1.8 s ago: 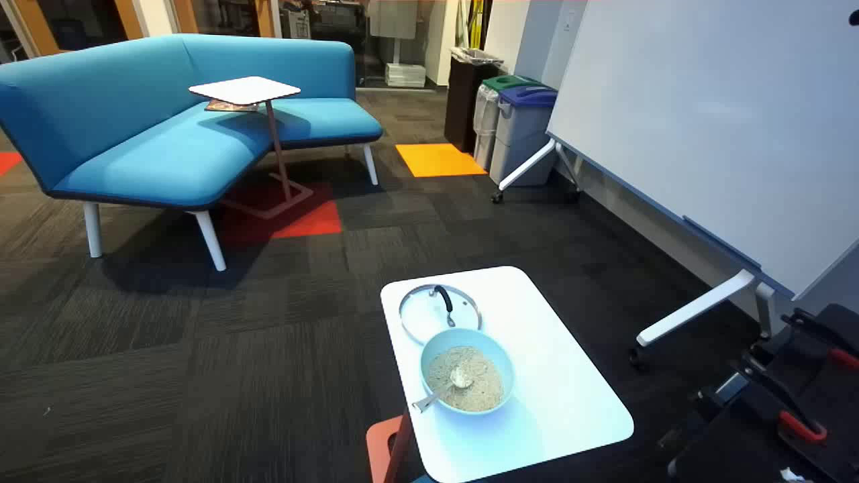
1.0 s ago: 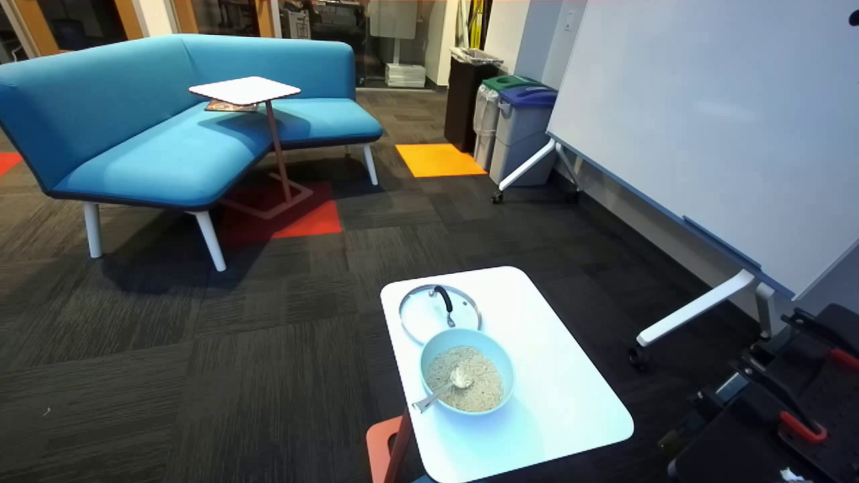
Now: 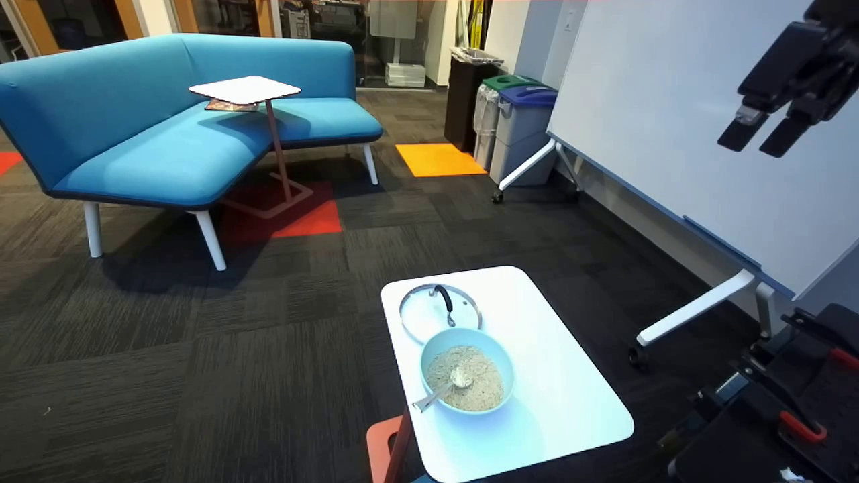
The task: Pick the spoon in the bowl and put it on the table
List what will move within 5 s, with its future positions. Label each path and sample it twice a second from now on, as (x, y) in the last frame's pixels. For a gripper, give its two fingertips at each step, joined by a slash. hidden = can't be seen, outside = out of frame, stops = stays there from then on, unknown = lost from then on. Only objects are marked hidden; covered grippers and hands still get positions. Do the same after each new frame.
gripper: (765, 152)/(729, 146) (720, 173)/(674, 169) (707, 191)/(645, 177) (626, 241)/(561, 213) (558, 301)/(496, 270) (553, 308)/(491, 276) (555, 349)/(492, 317) (508, 389)/(448, 347) (468, 410)/(418, 365) (457, 433)/(412, 388) (437, 431)/(413, 404)

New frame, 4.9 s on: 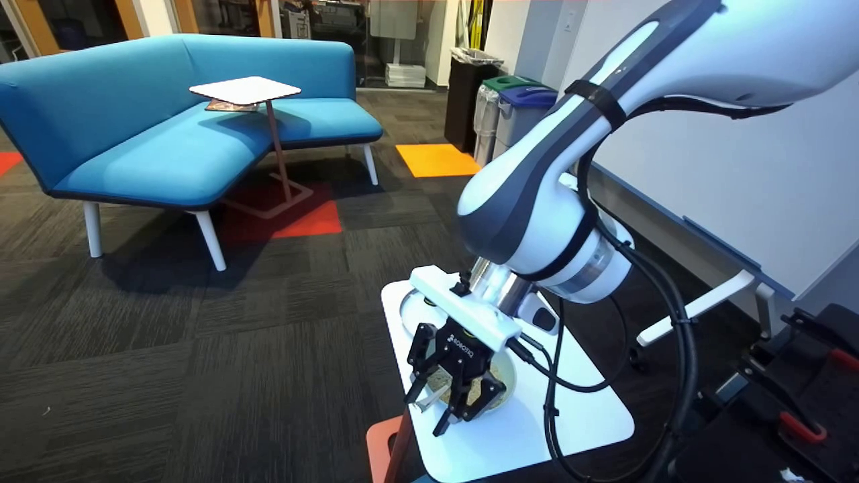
metal spoon: (444, 389) (442, 385) (440, 381) (446, 353) (460, 341) (481, 326) (492, 319) (499, 317) (493, 327) (526, 331) (537, 299)
gripper: (439, 432)/(412, 401) (427, 424)/(419, 415) (424, 409)/(416, 399) (420, 371)/(412, 361) (446, 371)/(437, 361) (473, 346)/(464, 336) (500, 320)/(490, 309) (514, 312)/(504, 300) (501, 339)/(492, 326) (533, 368)/(521, 354) (544, 339)/(532, 330)

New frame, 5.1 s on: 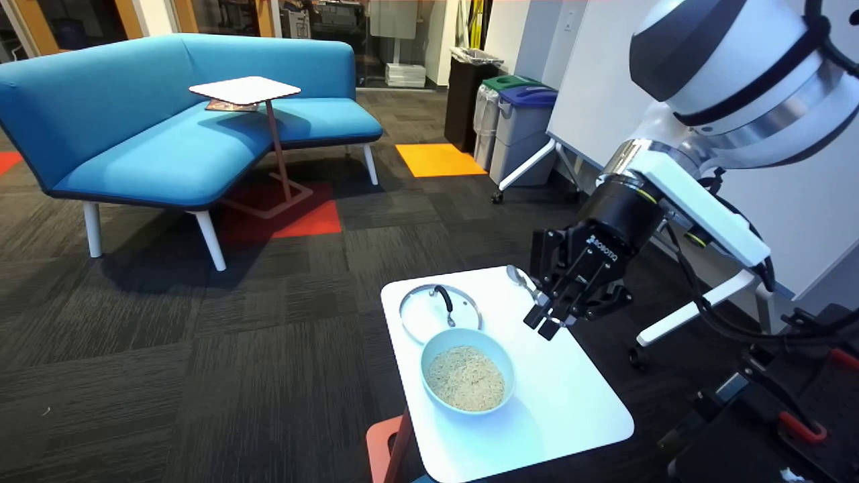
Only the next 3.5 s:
metal spoon: (538, 294) (531, 276) (535, 278) (539, 282) (530, 304) (522, 323) (520, 332) (519, 335)
gripper: (542, 337)/(531, 329) (536, 317)/(526, 313) (535, 326)/(525, 323) (553, 316)/(545, 315) (548, 335)/(540, 336) (543, 353)/(534, 355) (557, 353)/(530, 358) (597, 334)/(549, 340)

